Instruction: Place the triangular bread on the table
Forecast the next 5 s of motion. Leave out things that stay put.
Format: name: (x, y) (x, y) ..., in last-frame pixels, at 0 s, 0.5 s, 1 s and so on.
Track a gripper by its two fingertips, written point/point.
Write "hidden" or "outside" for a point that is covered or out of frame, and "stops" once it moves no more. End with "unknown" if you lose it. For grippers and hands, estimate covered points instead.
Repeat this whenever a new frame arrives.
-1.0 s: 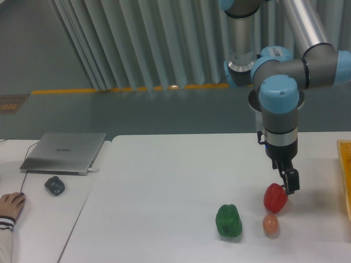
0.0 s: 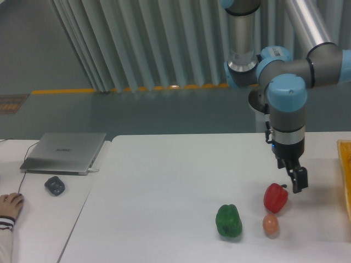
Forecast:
gripper: (294, 190)/(280, 168) (317, 187)/(299, 166) (340, 179)/(323, 158) outside outside outside outside outside outside outside outside

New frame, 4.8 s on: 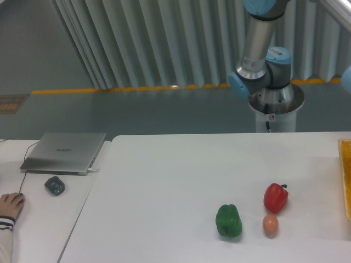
triangular bread: hidden hidden hidden (349, 141) (334, 146) (308, 154) (292, 168) (304, 183) (308, 193) (305, 200) (290, 202)
red bell pepper: (275, 198) (275, 198) (275, 198) (275, 198) (275, 198) (275, 198) (275, 198) (275, 198) (275, 198) (273, 196) (260, 189)
gripper: outside outside outside outside (338, 143)/(337, 135) (314, 151)/(310, 142) (293, 163)/(286, 154) (308, 179)/(299, 172) (320, 189)/(309, 182) (315, 195)/(299, 184) (325, 193)/(302, 179)

